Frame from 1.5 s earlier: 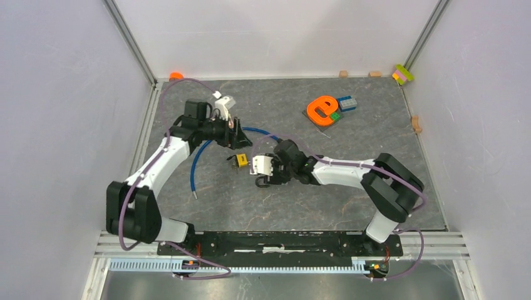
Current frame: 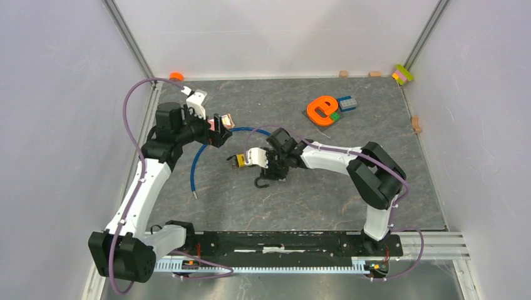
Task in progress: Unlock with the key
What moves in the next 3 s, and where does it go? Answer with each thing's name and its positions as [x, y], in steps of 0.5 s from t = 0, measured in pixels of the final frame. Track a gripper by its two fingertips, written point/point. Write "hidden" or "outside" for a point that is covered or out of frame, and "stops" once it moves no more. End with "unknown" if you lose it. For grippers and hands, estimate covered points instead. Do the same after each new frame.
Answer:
robot's left gripper: [211, 125]/[231, 132] [203, 123]/[224, 130] [187, 122]/[211, 126] [178, 126]/[202, 129] [177, 130]/[202, 133] [192, 135]/[215, 141] [189, 134]/[213, 140]
robot's right gripper: [274, 178]/[273, 162] [277, 173]/[279, 152] [310, 152]/[324, 132] [336, 144]/[359, 134] [344, 137]/[369, 127] stops

